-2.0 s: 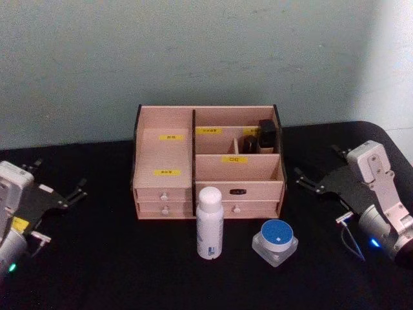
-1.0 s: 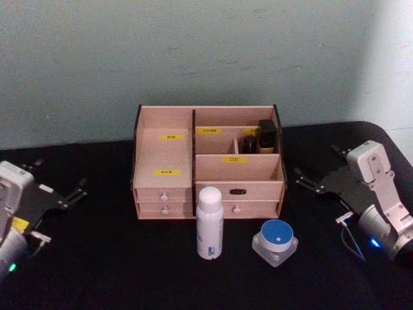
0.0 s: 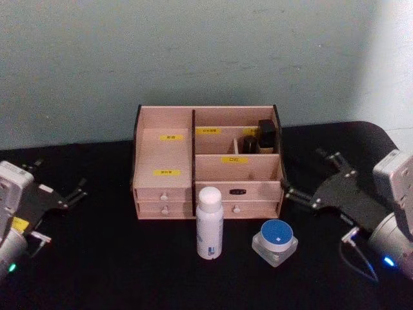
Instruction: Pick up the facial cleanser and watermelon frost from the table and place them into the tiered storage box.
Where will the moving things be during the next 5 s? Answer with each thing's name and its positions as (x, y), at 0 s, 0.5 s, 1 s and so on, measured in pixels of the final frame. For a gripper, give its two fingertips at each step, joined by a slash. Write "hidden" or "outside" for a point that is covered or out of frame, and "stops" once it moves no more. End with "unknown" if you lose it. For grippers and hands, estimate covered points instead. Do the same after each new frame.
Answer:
white cleanser bottle: (210, 223) (210, 223) (210, 223) (210, 223) (210, 223) (210, 223) (210, 223) (210, 222) (211, 220) (212, 217) (219, 173)
robot's right gripper: (282, 183)/(315, 155) (248, 228)/(273, 192) (228, 238)/(251, 203) (212, 238)/(234, 203) (200, 233)/(222, 199) (196, 232)/(218, 200) (197, 231)/(219, 199) (198, 229)/(217, 201) (201, 224)/(214, 205) (202, 224)/(215, 204) (208, 180)/(222, 162)

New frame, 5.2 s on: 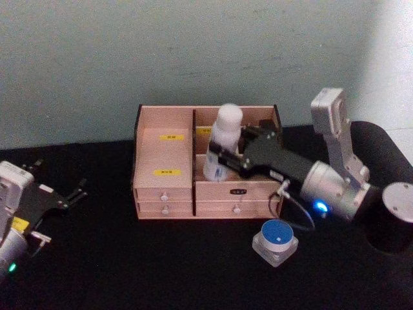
white cleanser bottle: (223, 143) (226, 118) (225, 114) (222, 122) (220, 129) (220, 132) stops
robot's right gripper: (213, 144)/(229, 128) (216, 116)/(234, 102) (214, 113)/(232, 99) (211, 120)/(228, 107) (210, 132)/(227, 119) (211, 134)/(227, 121) (208, 135)/(229, 119) (206, 138)/(233, 117) (217, 141)/(244, 116) (250, 195)/(274, 163) (263, 229)/(285, 198)

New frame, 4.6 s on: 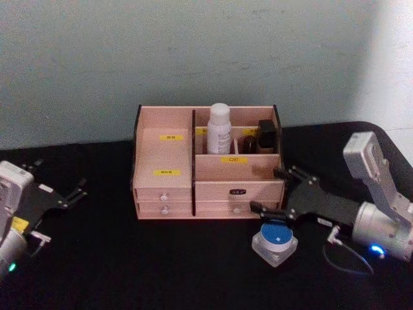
clear cream jar with blue lid: (275, 243) (275, 243) (275, 243) (275, 243) (275, 243) (275, 243) (275, 243) (275, 242) (275, 242) (272, 242) (249, 224)
robot's right gripper: (253, 204)/(276, 172) (265, 232)/(286, 201) (267, 243)/(288, 214) (267, 248)/(288, 219) (266, 248)/(287, 220) (266, 248)/(287, 221) (266, 248)/(287, 221) (267, 246)/(285, 222) (268, 244)/(283, 224) (266, 244)/(281, 223) (245, 229)/(258, 206)

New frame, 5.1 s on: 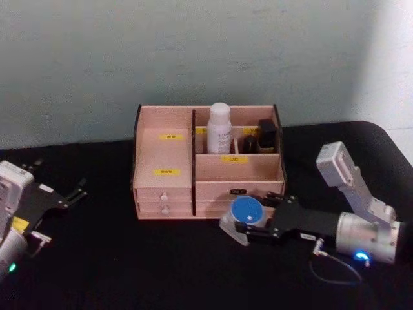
clear cream jar with blue lid: (244, 220) (210, 190) (192, 173) (174, 157) (164, 149) stops
robot's right gripper: (237, 223)/(251, 199) (203, 193)/(217, 168) (179, 170)/(194, 147) (163, 156)/(179, 135) (154, 150)/(171, 131) (153, 149)/(171, 131) (154, 148)/(172, 132) (152, 151)/(174, 130) (151, 151)/(175, 127) (165, 156)/(190, 129) (212, 189)/(235, 159)

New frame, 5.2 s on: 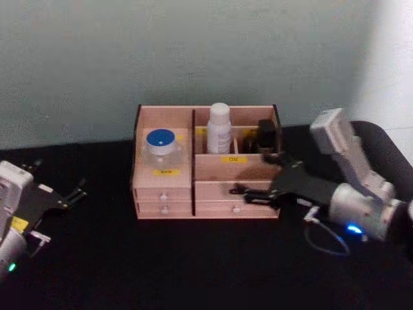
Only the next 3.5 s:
robot's right gripper: (240, 185)/(266, 156) (326, 142)/(367, 129) (318, 164)/(356, 152) stops

